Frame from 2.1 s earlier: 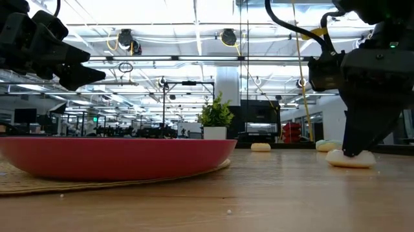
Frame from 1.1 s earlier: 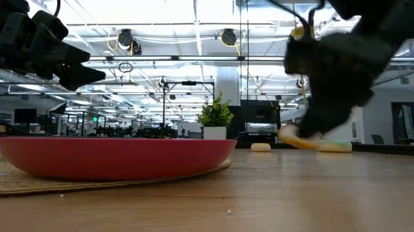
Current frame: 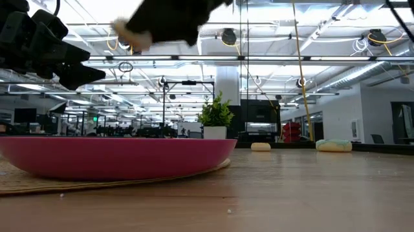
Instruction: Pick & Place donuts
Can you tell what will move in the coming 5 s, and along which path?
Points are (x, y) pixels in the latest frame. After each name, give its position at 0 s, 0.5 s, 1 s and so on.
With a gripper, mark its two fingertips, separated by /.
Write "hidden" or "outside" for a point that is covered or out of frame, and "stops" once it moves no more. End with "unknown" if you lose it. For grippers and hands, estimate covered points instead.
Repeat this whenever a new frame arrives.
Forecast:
small pale donut: (131, 35) (140, 111) (144, 142) hidden hidden hidden hidden hidden hidden hidden hidden
robot's right gripper: (123, 44)/(130, 52) (133, 145)/(139, 145) (136, 147)/(143, 147) (133, 147)/(145, 147) (142, 107)/(151, 113) (175, 83)/(182, 94) (198, 114)/(203, 120) (241, 129)/(244, 131) (267, 127)/(272, 124) (222, 85)/(223, 93) (251, 28)/(246, 47)

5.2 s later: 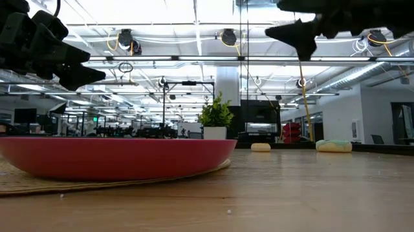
robot's right gripper: (267, 16)/(261, 37) (264, 62)/(272, 69) (262, 73)/(271, 77) (259, 111)/(268, 112) (255, 141)/(266, 141) (252, 144)/(263, 144) (255, 152)/(265, 151) stops

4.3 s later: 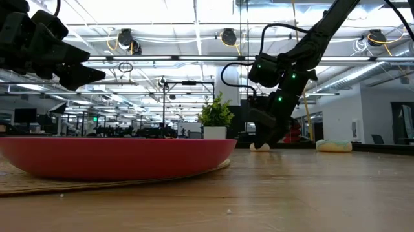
small sprinkled donut: (260, 148) (260, 148) (260, 148) (260, 148) (260, 148) (260, 148) (260, 148) (254, 147) (229, 128) (189, 78) (158, 35)
robot's right gripper: (253, 152)/(264, 151) (255, 152)/(267, 150) (254, 158)/(266, 156) (255, 159)/(267, 156) (256, 160)/(269, 157) (257, 160)/(269, 157) (258, 160)/(268, 158) (248, 156)/(256, 155) (221, 142)/(229, 144) (178, 72)/(182, 85) (130, 42)/(141, 58)

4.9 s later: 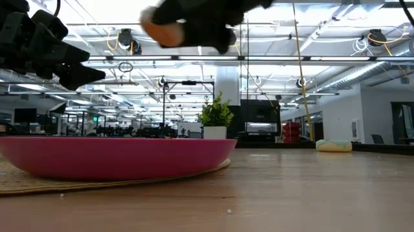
small sprinkled donut: (162, 27) (138, 67) (114, 106) hidden hidden hidden hidden hidden hidden hidden hidden
robot's left gripper: (106, 75)/(91, 58) (106, 75)/(91, 58) (106, 75)/(91, 58) (106, 75)/(91, 58) (106, 75)/(91, 58) (106, 75)/(91, 58) (106, 74)/(91, 57) (108, 64)/(93, 44) (108, 66)/(96, 44) (106, 82)/(98, 61) (104, 102)/(117, 93)
robot's right gripper: (146, 36)/(155, 52) (99, 81)/(115, 99) (87, 119)/(103, 133) (86, 118)/(107, 135) (99, 102)/(117, 125) (237, 6)/(217, 45) (337, 35)/(311, 59) (347, 45)/(321, 60) (333, 60)/(315, 71) (313, 91)/(309, 99) (313, 92)/(309, 100)

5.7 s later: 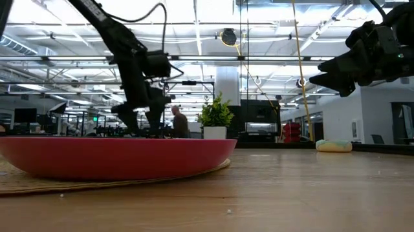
robot's left gripper: (139, 136)/(157, 135) (132, 138)/(145, 143) (132, 139)/(138, 144) (132, 139)/(132, 145) (131, 140)/(134, 145) (129, 145)/(134, 150) (131, 145)/(136, 150) (133, 147)/(136, 149) (137, 146)/(140, 148) (148, 144)/(149, 145) (171, 117)/(171, 116)

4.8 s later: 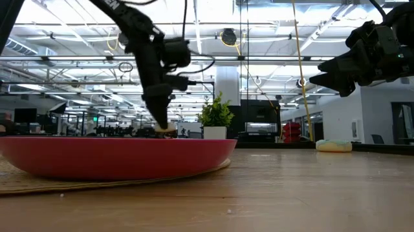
yellow-topped donut: (165, 128) (171, 100) (134, 77) (118, 55) (112, 85) (110, 121) (106, 135) hidden hidden hidden hidden
robot's left gripper: (163, 130)/(164, 131) (170, 105)/(167, 102) (138, 89)/(125, 80) (128, 69)/(106, 59) (130, 88)/(110, 81) (116, 127)/(99, 126) (110, 140)/(94, 140) (112, 139)/(96, 138) (108, 142)/(90, 137) (101, 127)/(65, 112) outside

